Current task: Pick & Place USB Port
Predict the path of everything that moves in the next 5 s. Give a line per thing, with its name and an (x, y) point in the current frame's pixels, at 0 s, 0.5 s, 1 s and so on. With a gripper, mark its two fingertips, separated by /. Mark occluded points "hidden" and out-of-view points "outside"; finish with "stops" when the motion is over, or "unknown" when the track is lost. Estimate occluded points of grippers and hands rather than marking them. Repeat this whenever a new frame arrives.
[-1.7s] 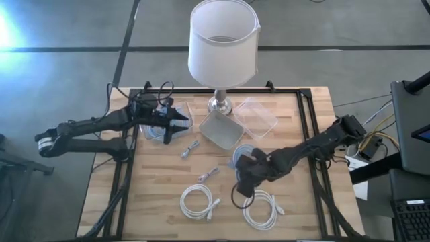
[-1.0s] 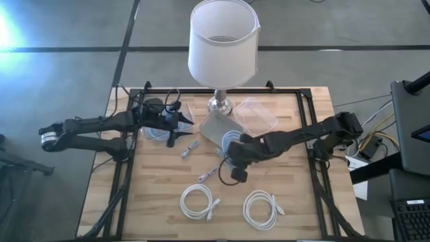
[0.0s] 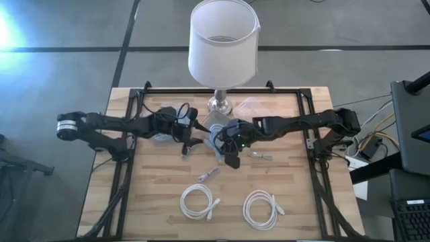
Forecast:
blue coiled cable: (217, 140) (216, 141) (215, 143) (215, 143) (214, 143) (214, 142) (211, 137) (196, 122) (178, 115) (173, 117) (173, 118)
robot's left gripper: (211, 132)/(209, 140) (213, 135)/(211, 144) (212, 138)/(211, 142) (212, 140)/(211, 142) (211, 140)/(211, 142) (210, 138)/(209, 140) (204, 131)/(204, 133) (191, 112)/(192, 114) (173, 109)/(174, 110) (172, 116)/(173, 117) (175, 119)/(176, 120)
robot's right gripper: (219, 153)/(219, 152) (218, 153)/(218, 152) (217, 153)/(217, 151) (217, 153)/(217, 151) (217, 154)/(217, 148) (217, 152)/(218, 146) (227, 142)/(228, 135) stops

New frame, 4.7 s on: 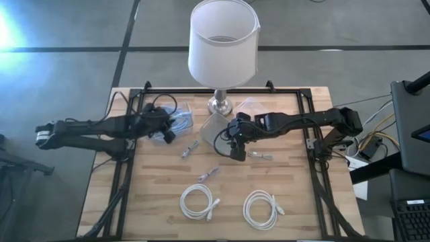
robot's left gripper: (173, 117)/(175, 119) (174, 117)/(176, 119) (166, 113)/(171, 118) (157, 111)/(164, 117) (162, 121)/(167, 128) (155, 121)/(161, 128) (159, 115)/(165, 122) (174, 116)/(177, 124) (184, 123)/(186, 131) (195, 142)/(195, 150) (196, 157)/(196, 165)

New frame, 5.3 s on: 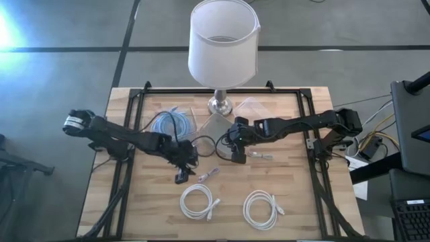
white coiled cable: (198, 202) (198, 202) (198, 202) (198, 202) (192, 202) (194, 197) (197, 187) (204, 170) (212, 151) (220, 131) (219, 132)
robot's left gripper: (197, 166)/(196, 174) (194, 180)/(194, 188) (194, 182)/(194, 189) (193, 184)/(193, 189) (192, 186)/(192, 186) (192, 181)/(192, 182) (193, 171)/(193, 171) (195, 145)/(195, 145) (203, 128)/(204, 129) (210, 119)/(210, 119) (212, 121)/(212, 121)
robot's right gripper: (228, 146)/(229, 140) (228, 146)/(229, 140) (228, 146)/(229, 140) (228, 146)/(229, 140) (229, 146)/(228, 140) (229, 146)/(228, 140) (235, 148)/(235, 141) (239, 155)/(239, 149) (246, 162)/(247, 156) (252, 160)/(252, 153) (252, 160)/(252, 153)

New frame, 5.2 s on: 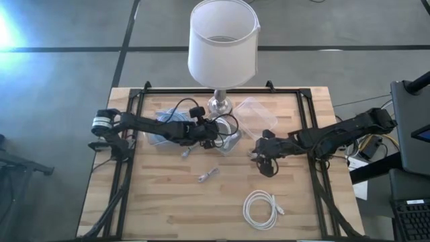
robot's left gripper: (212, 122)/(212, 122) (212, 120)/(213, 124) (212, 119)/(214, 126) (212, 116)/(215, 123) (222, 129)/(224, 137) (217, 141)/(217, 149) (210, 151)/(210, 158) (209, 159)/(206, 167) stops
robot's right gripper: (251, 160)/(252, 153) (251, 160)/(252, 153) (251, 160)/(252, 153) (250, 159)/(250, 152) (243, 156)/(242, 149) (238, 159)/(237, 152) (234, 169)/(233, 162) (240, 185)/(239, 178) (249, 198)/(249, 190) (256, 201)/(256, 193) (256, 199)/(255, 192)

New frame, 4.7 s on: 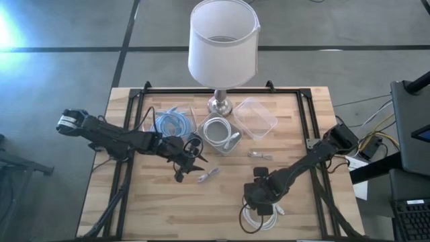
white coiled cable: (261, 210) (260, 212) (258, 213) (251, 211) (246, 204) (235, 179) (225, 154) (220, 141) (218, 133) (219, 132) (220, 130)
robot's left gripper: (208, 161)/(205, 168) (208, 161)/(205, 168) (207, 161)/(205, 168) (207, 161)/(205, 168) (207, 161)/(205, 168) (207, 160)/(204, 168) (198, 158)/(195, 166) stops
robot's right gripper: (257, 197)/(256, 190) (257, 201)/(256, 194) (253, 200)/(252, 194) (250, 196)/(250, 196) (243, 192)/(243, 192) (236, 166)/(236, 166) (227, 138)/(226, 138) (217, 118)/(217, 118) (217, 121)/(217, 121) (219, 120)/(219, 119) (220, 119)/(221, 115)

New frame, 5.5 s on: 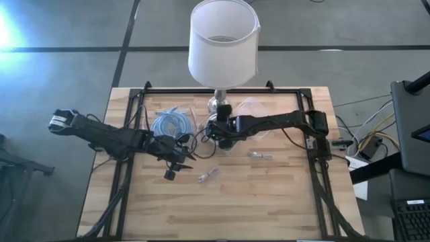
robot's right gripper: (219, 125)/(219, 120) (226, 133)/(226, 128) (240, 142)/(240, 137) (248, 156)/(248, 152) (260, 160)/(260, 156) (256, 157)/(256, 153) (255, 160)/(255, 155) (262, 154)/(263, 150) (265, 155)/(267, 151) (264, 155)/(264, 155) (255, 154)/(255, 153)

